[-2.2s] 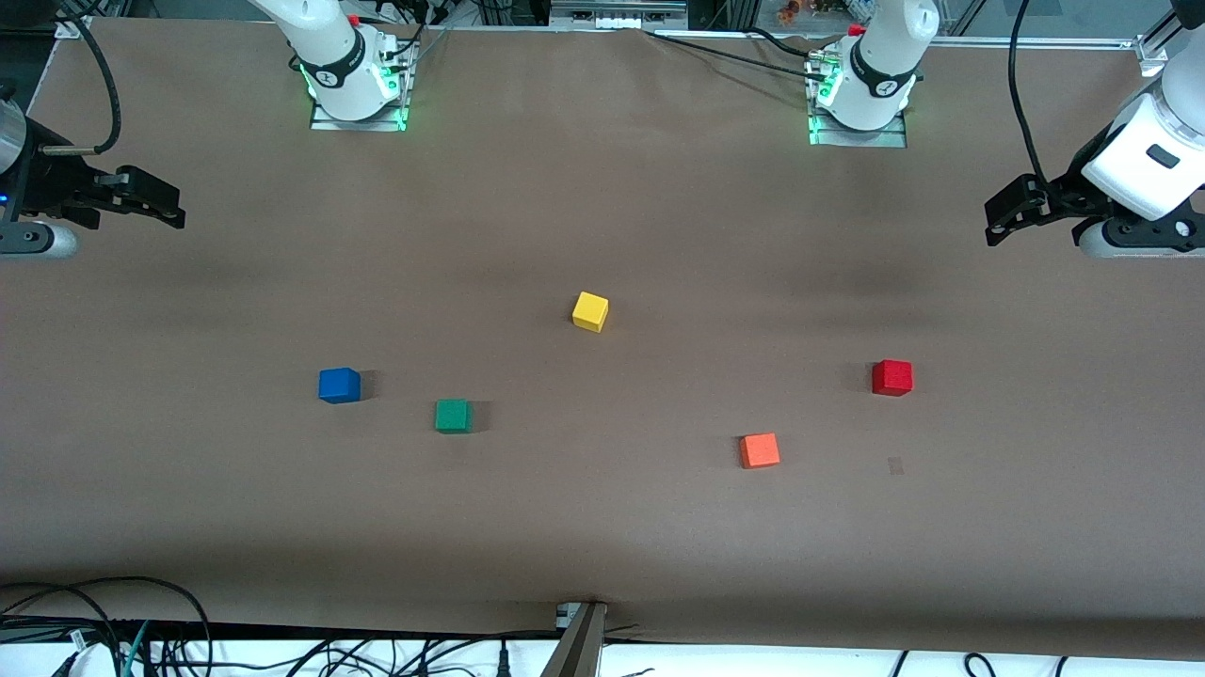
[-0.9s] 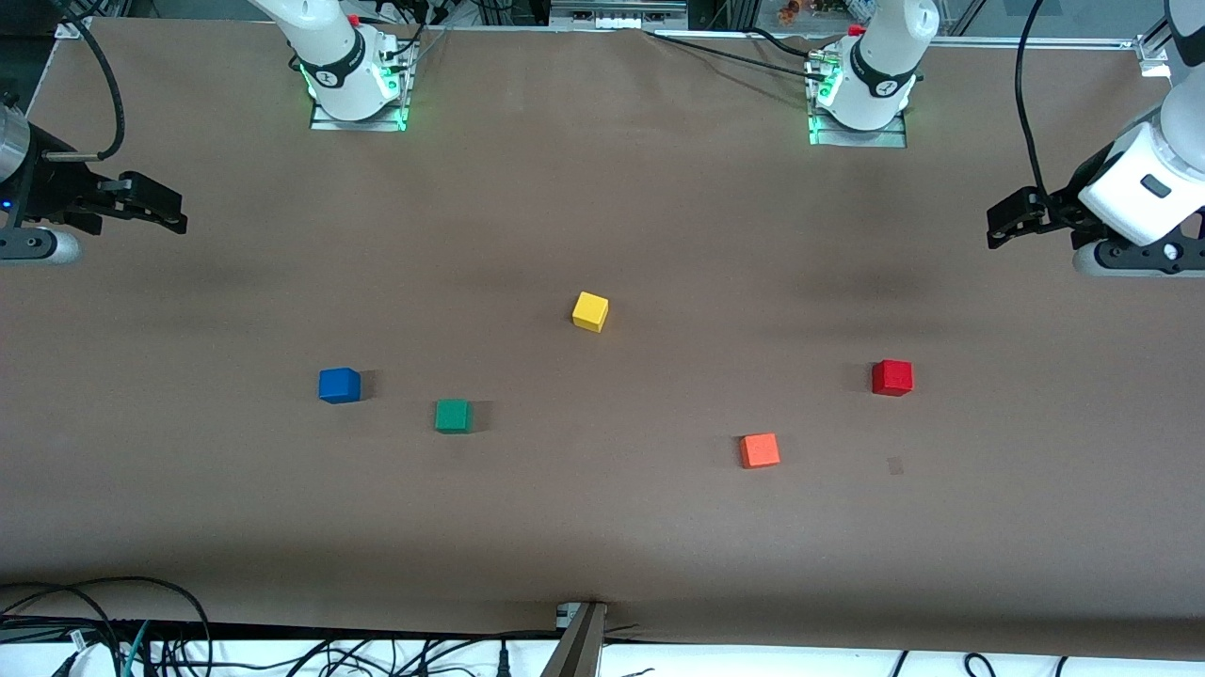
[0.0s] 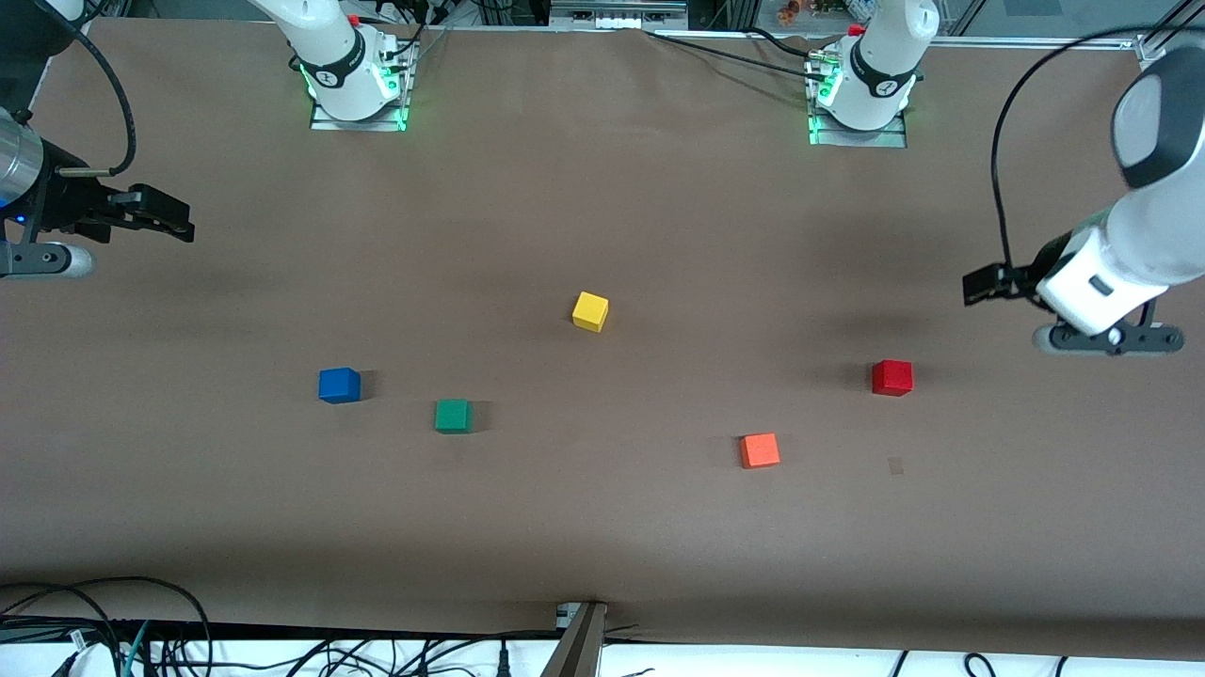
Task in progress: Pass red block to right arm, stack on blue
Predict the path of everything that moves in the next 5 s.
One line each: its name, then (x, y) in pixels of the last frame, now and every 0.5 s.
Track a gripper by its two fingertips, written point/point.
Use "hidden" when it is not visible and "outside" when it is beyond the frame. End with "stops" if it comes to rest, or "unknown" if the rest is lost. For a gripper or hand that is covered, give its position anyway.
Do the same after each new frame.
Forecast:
red block: (892, 378) (892, 378) (892, 378) (892, 378) (892, 378) (891, 392) (859, 398) (783, 385) (700, 363) (631, 353) (567, 326)
robot's left gripper: (967, 298)/(1036, 300) (932, 366)/(992, 367) (903, 390)/(956, 392) (885, 378)/(936, 382) (864, 371)/(911, 377) (880, 379)/(909, 386) (847, 389)/(876, 403) (767, 370)/(787, 393) (688, 341)/(700, 374) (625, 338)/(631, 375) (558, 308)/(564, 345)
robot's right gripper: (111, 235)/(187, 235) (113, 236)/(189, 236) (115, 238)/(191, 237) (117, 239)/(192, 239) (120, 242)/(195, 241) (132, 252)/(205, 251) (135, 254)/(207, 253) (240, 273)/(295, 266) (379, 308)/(411, 301) (468, 341)/(474, 345) (534, 341)/(539, 347)

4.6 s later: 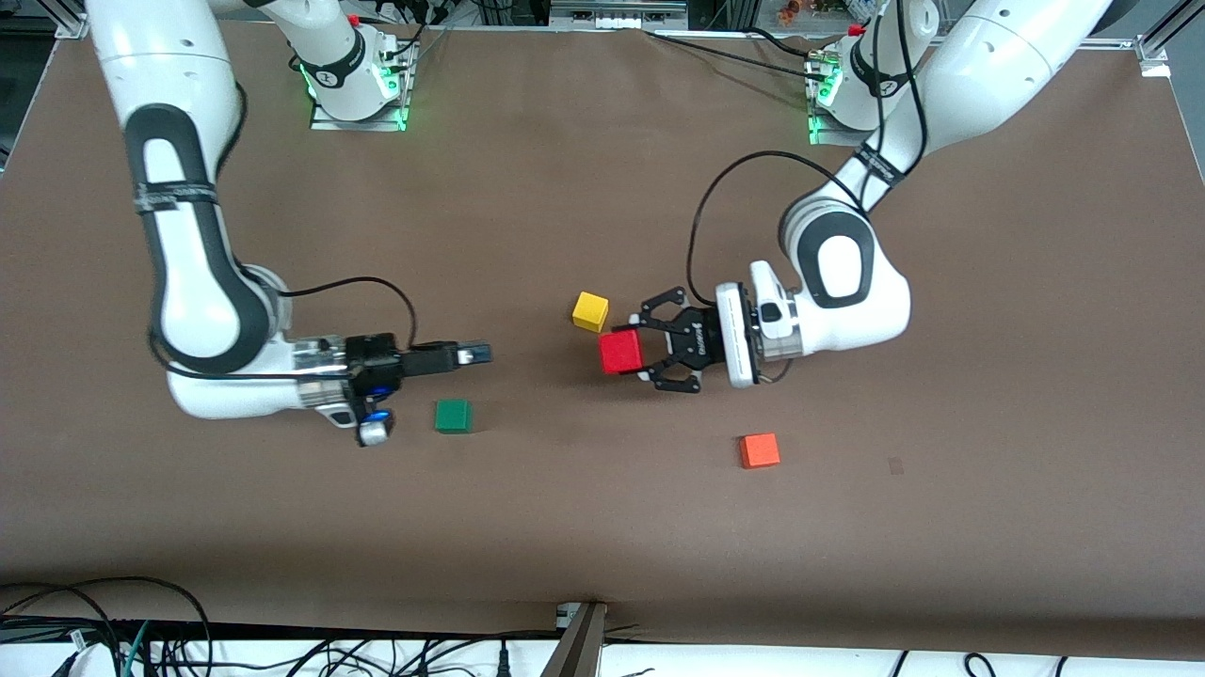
red block: (619, 352) (558, 321) (534, 313) (533, 316) (532, 316) (491, 328) (387, 361) (340, 377) (331, 382) stops
robot's left gripper: (613, 333)/(620, 370) (552, 305)/(558, 343) (526, 293)/(533, 330) (524, 297)/(532, 334) (523, 292)/(532, 335) (545, 294)/(559, 359) (575, 304)/(586, 366) (686, 318)/(692, 372) (762, 294)/(785, 341) (884, 255)/(937, 298) (989, 265)/(1067, 273)
robot's right gripper: (485, 346)/(490, 351) (535, 340)/(541, 346) (534, 329)/(539, 336) (531, 311)/(536, 317) (536, 311)/(539, 315) (505, 323)/(512, 325) (370, 362)/(396, 358) (299, 400)/(331, 395) (299, 398)/(331, 394) (307, 389)/(338, 385) (313, 387)/(344, 383)

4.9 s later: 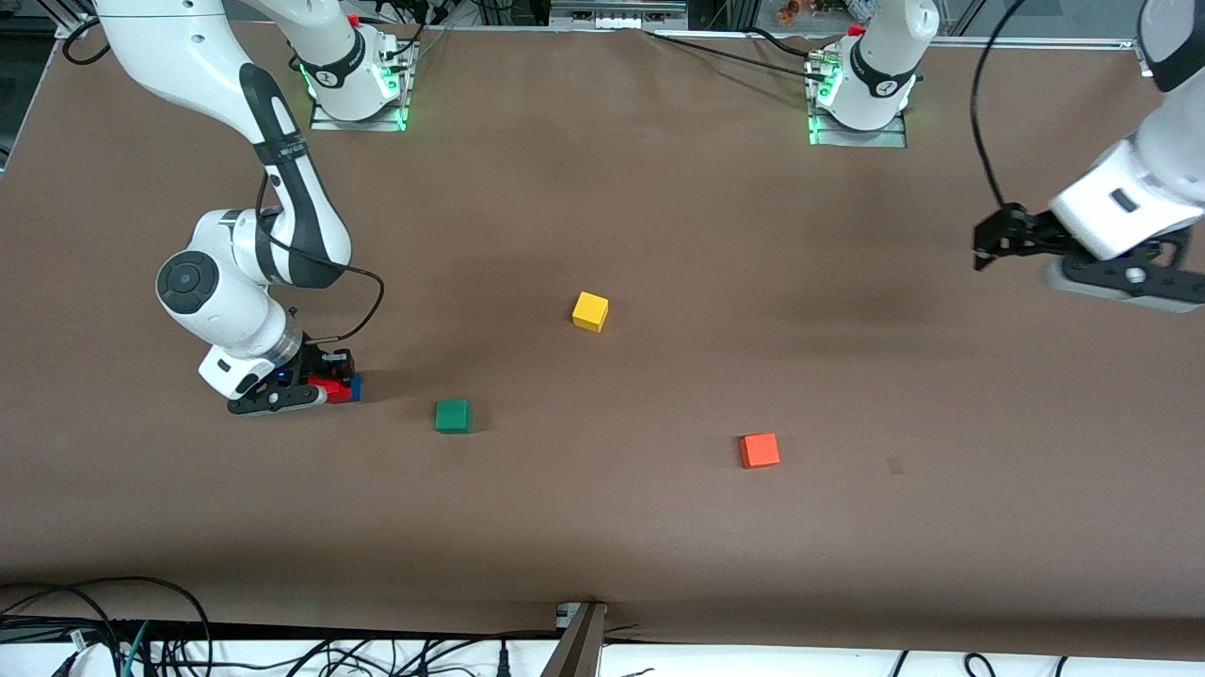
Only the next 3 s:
robot's left gripper: (981, 263)/(1059, 277) (976, 238)/(1050, 241) (985, 228)/(1062, 230) (965, 251)/(1038, 255) (988, 262)/(1064, 265) stops
robot's right gripper: (313, 388)/(343, 383) (314, 386)/(344, 382) (296, 390)/(349, 382) (271, 377)/(327, 367) (223, 335)/(285, 325) (118, 269)/(189, 260) (44, 199)/(124, 194)

